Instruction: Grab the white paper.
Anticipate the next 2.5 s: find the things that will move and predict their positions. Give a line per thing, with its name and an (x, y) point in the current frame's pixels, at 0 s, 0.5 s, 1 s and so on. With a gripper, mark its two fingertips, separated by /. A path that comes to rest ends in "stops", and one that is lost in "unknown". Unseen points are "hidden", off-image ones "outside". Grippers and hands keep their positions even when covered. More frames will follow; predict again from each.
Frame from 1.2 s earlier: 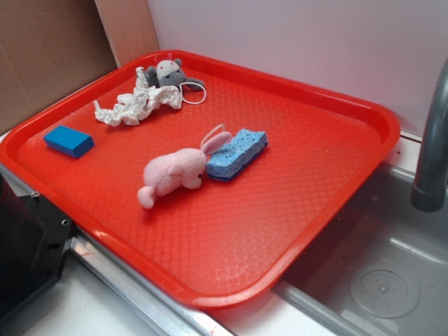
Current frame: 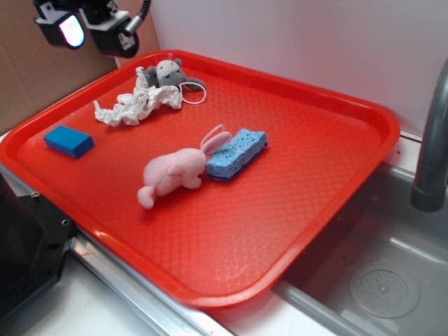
robot's right gripper: (76, 49)/(121, 55) (98, 73)/(141, 79) (105, 98)/(147, 104) (111, 108)/(152, 115) (125, 115)/(151, 119) (128, 116)/(141, 118)

